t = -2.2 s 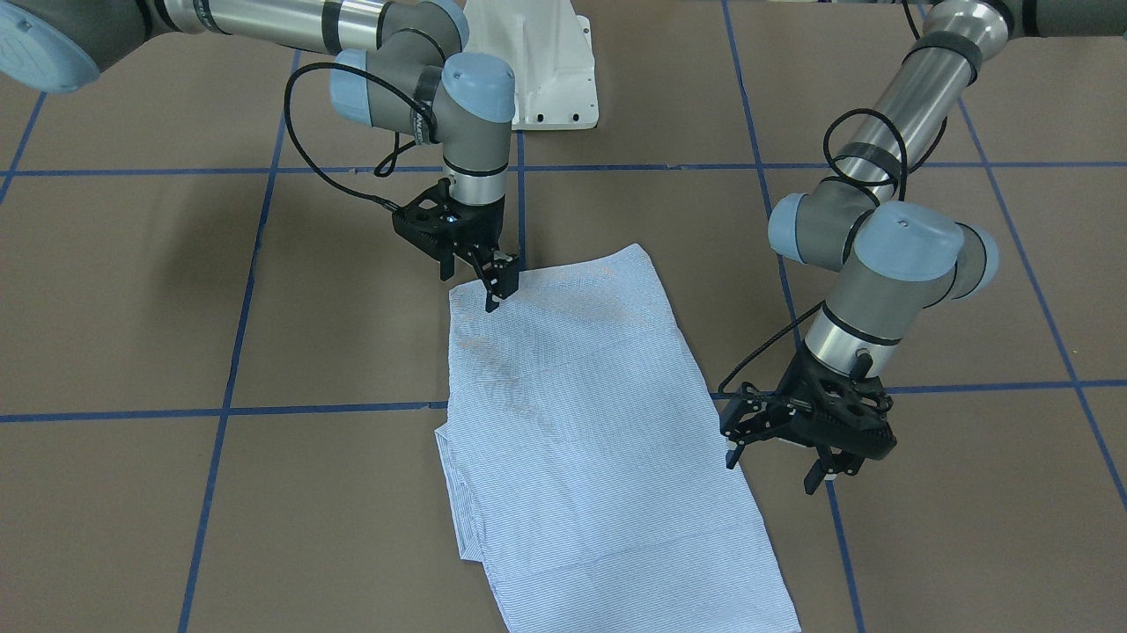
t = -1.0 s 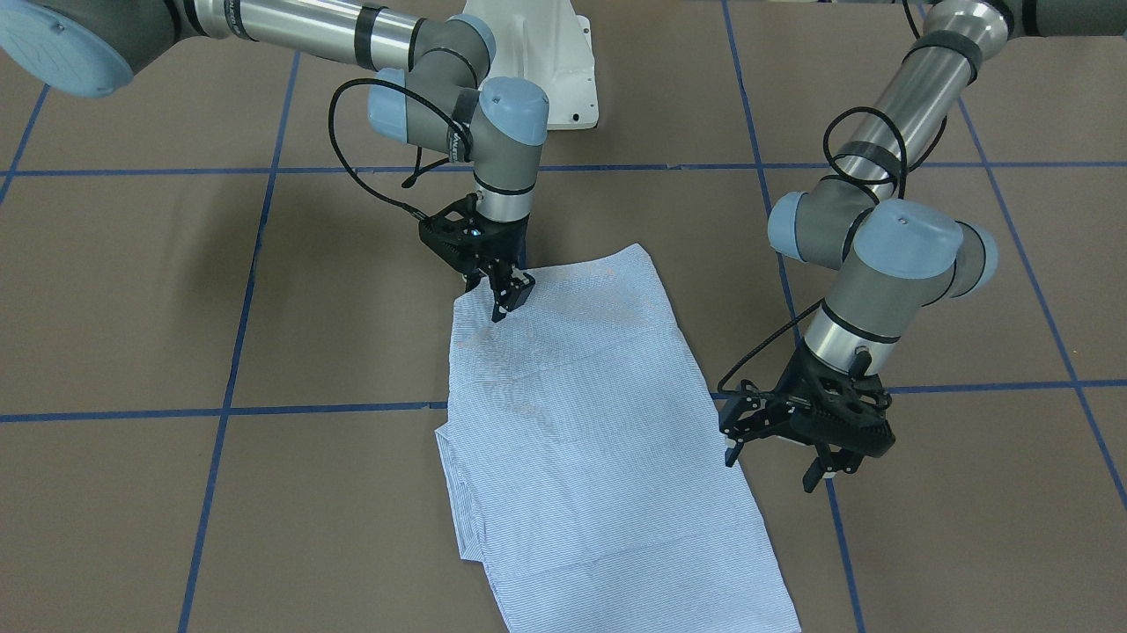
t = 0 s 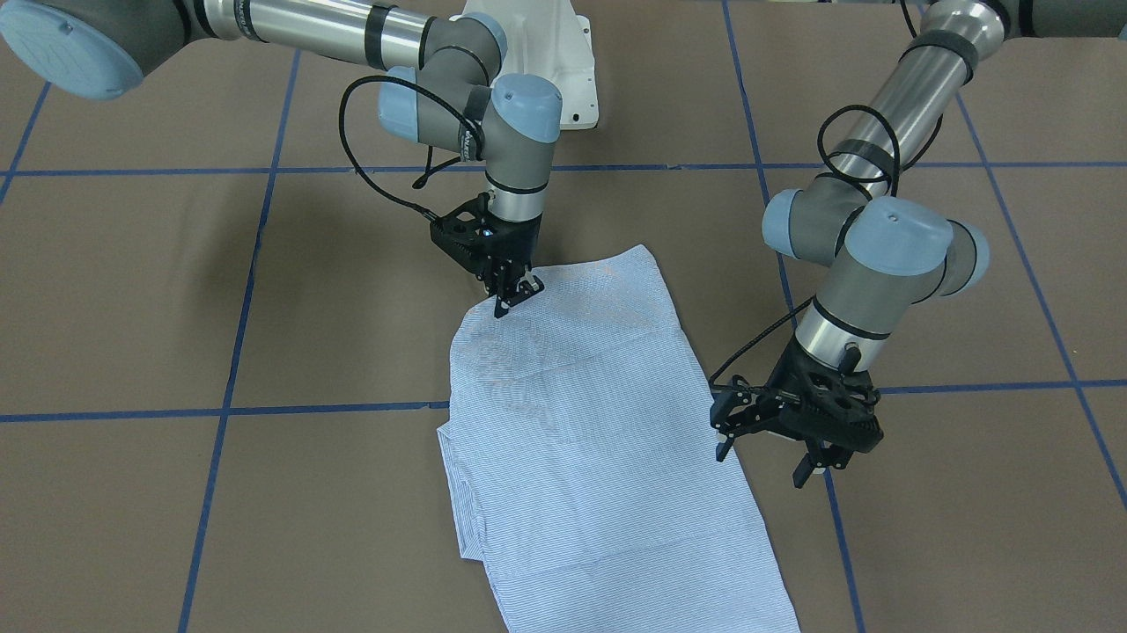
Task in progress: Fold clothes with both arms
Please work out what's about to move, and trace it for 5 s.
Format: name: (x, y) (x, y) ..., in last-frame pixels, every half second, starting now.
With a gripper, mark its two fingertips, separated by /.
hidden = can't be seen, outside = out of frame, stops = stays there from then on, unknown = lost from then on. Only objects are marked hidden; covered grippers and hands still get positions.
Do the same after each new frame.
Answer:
light blue striped shirt: (597, 461) (597, 461) (597, 461) (597, 461) (597, 462) (583, 435) (540, 347) (501, 268) (498, 257) (495, 247) (495, 269)
robot's left gripper: (793, 482)/(722, 457) (772, 428)/(707, 407) (713, 306)/(659, 285) (673, 266)/(632, 254) (649, 261)/(629, 256) (621, 254)/(620, 254) (592, 216)/(591, 216) (578, 98)/(578, 97) (571, 34)/(570, 34) (554, 112)/(554, 112) (577, 240)/(576, 240)
robot's right gripper: (503, 317)/(491, 307) (499, 314)/(496, 312) (500, 314)/(497, 313) (499, 315)/(497, 313) (499, 314)/(496, 312) (491, 311)/(489, 310) (453, 230)/(451, 229) (438, 98)/(436, 97) (414, 77)/(411, 76) (421, 141)/(418, 140) (414, 230)/(411, 228)

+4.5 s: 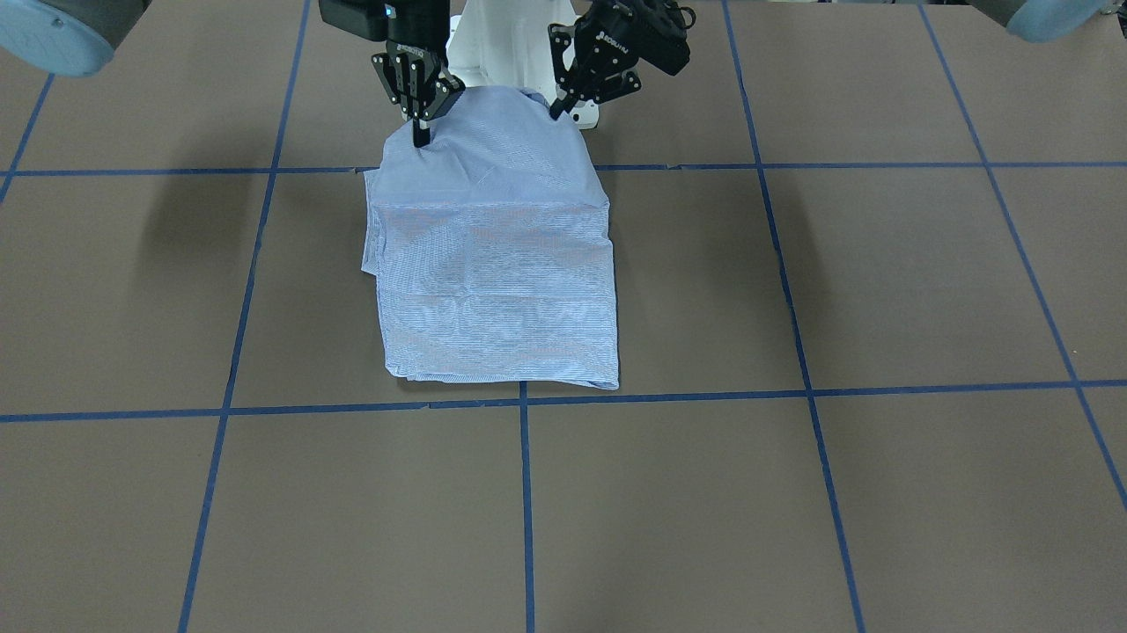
light blue striped shirt: (495, 246) (495, 272) (495, 297) (494, 308) stops
robot's left gripper: (556, 122)/(555, 122) (578, 251)/(577, 251) (583, 335)/(582, 334) (590, 356)/(589, 356) (635, 361)/(591, 349) (687, 353)/(622, 327) (765, 307)/(698, 278) (941, 260)/(863, 230) outside/(1068, 215) outside outside
robot's right gripper: (421, 148)/(418, 147) (413, 237)/(409, 236) (417, 304)/(414, 303) (430, 331)/(425, 329) (452, 338)/(409, 318) (487, 320)/(428, 300) (413, 356)/(344, 337) (154, 355)/(60, 349) outside outside outside

